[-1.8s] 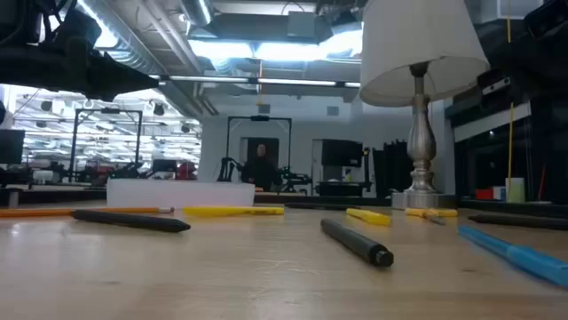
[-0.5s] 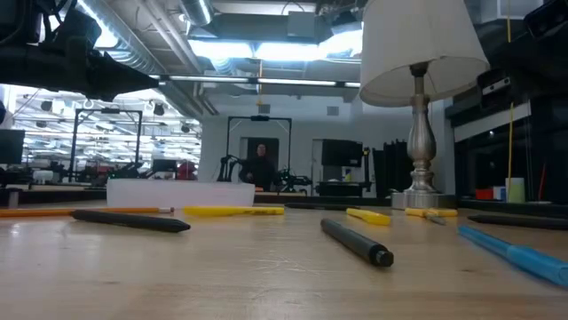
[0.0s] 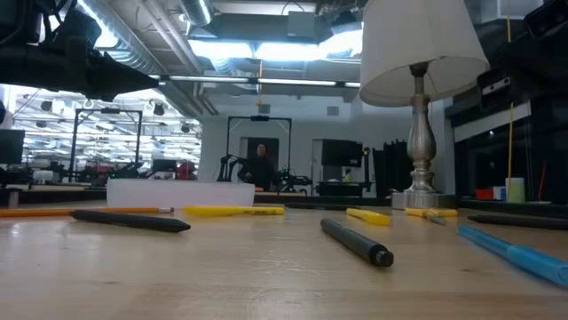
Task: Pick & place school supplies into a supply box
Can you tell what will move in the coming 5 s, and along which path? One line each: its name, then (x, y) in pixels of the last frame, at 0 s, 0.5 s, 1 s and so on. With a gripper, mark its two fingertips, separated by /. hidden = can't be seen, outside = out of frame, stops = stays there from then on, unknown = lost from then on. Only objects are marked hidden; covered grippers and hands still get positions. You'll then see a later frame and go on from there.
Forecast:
robot's left gripper: (158, 85)/(158, 85) (158, 85)/(158, 85) (158, 85)/(158, 85) (158, 85)/(158, 85) (158, 85)/(158, 85) (158, 85)/(158, 85) (158, 84)/(158, 84) (148, 70)/(148, 69) (149, 75)/(149, 75) (151, 94)/(151, 94) (160, 93)/(159, 93)
robot's right gripper: (501, 52)/(497, 54) (501, 52)/(497, 54) (501, 52)/(497, 54) (501, 52)/(497, 54) (501, 52)/(497, 54) (500, 52)/(497, 54) (485, 61)/(483, 62) (460, 68)/(458, 70) (460, 71)/(460, 72) (452, 82)/(452, 83) (447, 60)/(447, 60)

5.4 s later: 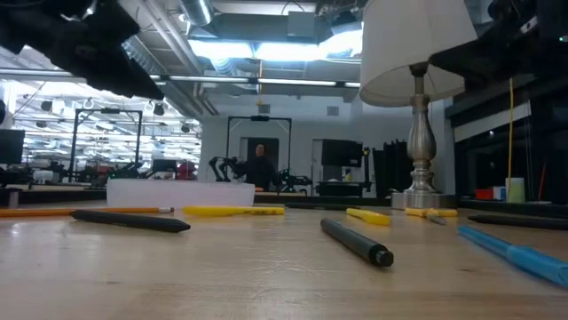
robot's left gripper: (163, 101)/(163, 101) (162, 111)/(162, 111) (130, 115)/(130, 115) (115, 134)/(115, 134) (96, 151)/(100, 149) (106, 146)/(108, 143) (82, 180)/(81, 182) (90, 189)/(89, 194) (80, 210)/(78, 214) (84, 213)/(83, 216) (88, 213)/(87, 214)
robot's right gripper: (428, 58)/(428, 58) (418, 48)/(417, 48) (412, 62)/(410, 64) (409, 70)/(407, 71) stops

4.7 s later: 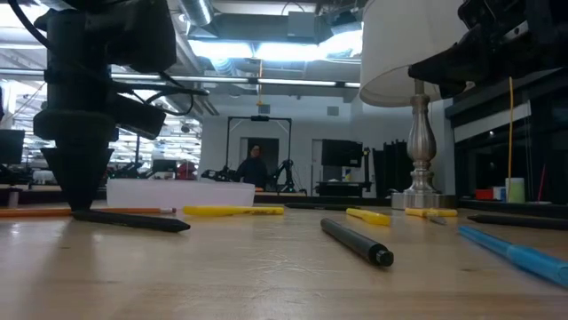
orange pencil: (83, 212) (85, 212) (76, 211) (75, 212) (75, 212) (75, 212) (75, 212) (77, 212) (77, 212) (78, 212) (78, 195)
robot's left gripper: (84, 214)/(83, 215) (88, 212)/(88, 213) (77, 196)/(77, 196) (95, 148)/(95, 148) (84, 164)/(84, 163) (70, 195)/(67, 197) (75, 197)/(72, 200) (73, 221)/(70, 223) (75, 221)/(74, 222) (73, 221)/(72, 221) (79, 197)/(78, 198)

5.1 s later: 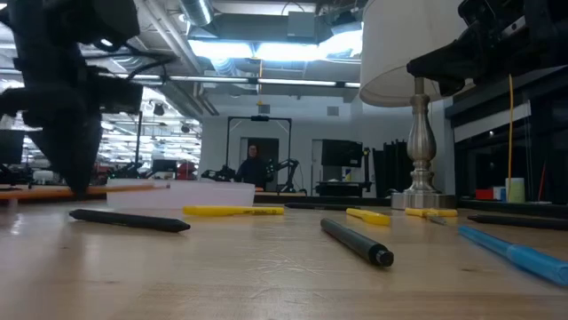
orange pencil: (78, 191) (94, 154) (129, 114) (149, 110) (175, 68) (183, 68) (198, 93) (203, 121) (198, 144) (192, 158) (186, 171)
robot's left gripper: (86, 190)/(85, 190) (114, 150)/(113, 149) (139, 110)/(139, 110) (157, 108)/(156, 107) (179, 65)/(178, 64) (187, 67)/(186, 66) (207, 86)/(207, 86) (210, 121)/(211, 121) (202, 145)/(202, 145) (195, 170)/(195, 170) (190, 176)/(190, 176)
robot's right gripper: (408, 66)/(406, 69) (408, 66)/(406, 68) (408, 68)/(406, 70) (408, 68)/(406, 70) (408, 68)/(406, 70) (408, 68)/(406, 70) (401, 65)/(400, 67) (395, 63)/(394, 64) (391, 68)/(391, 69) stops

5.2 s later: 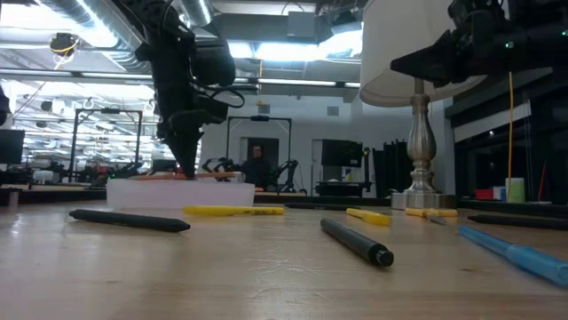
robot's left gripper: (190, 176)/(191, 176) (189, 176)/(191, 176) (190, 171)/(190, 171) (198, 115)/(198, 115) (193, 90)/(193, 90) (178, 75)/(178, 75) (180, 65)/(180, 65) stops
robot's right gripper: (390, 64)/(390, 65) (390, 62)/(390, 63) (390, 63)/(390, 64) (391, 73)/(390, 73) (392, 87)/(392, 88) (403, 93)/(403, 93) (442, 120)/(442, 120) (488, 125)/(488, 126) (535, 163)/(536, 163) (546, 209)/(546, 206) (534, 222)/(534, 218)

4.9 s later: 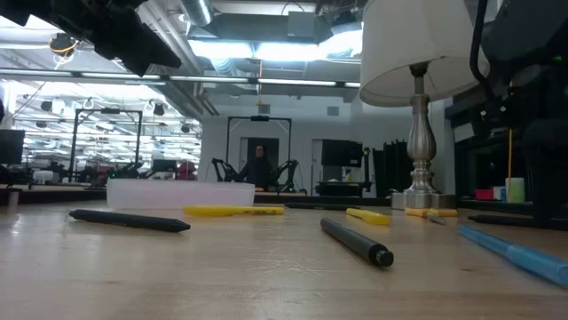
black pen: (524, 222) (524, 222) (524, 222) (523, 223) (493, 177) (430, 133) (360, 92) (337, 76) (320, 74) (302, 63) (297, 42)
robot's left gripper: (180, 63)/(179, 63) (180, 63)/(179, 63) (180, 63)/(179, 63) (179, 64)/(179, 64) (179, 65)/(179, 65) (179, 65)/(179, 65) (179, 65)/(179, 65) (179, 65)/(179, 65) (183, 67)/(182, 65) (184, 65)/(183, 63) (225, 37)/(223, 30)
robot's right gripper: (537, 222)/(537, 218) (528, 221)/(528, 218) (537, 237)/(537, 232) (539, 237)/(539, 236) (488, 180)/(488, 181) (373, 101)/(372, 103) (340, 83)/(340, 85) (331, 69)/(331, 70) (315, 66)/(315, 67) (297, 58)/(296, 59) (293, 28)/(292, 30)

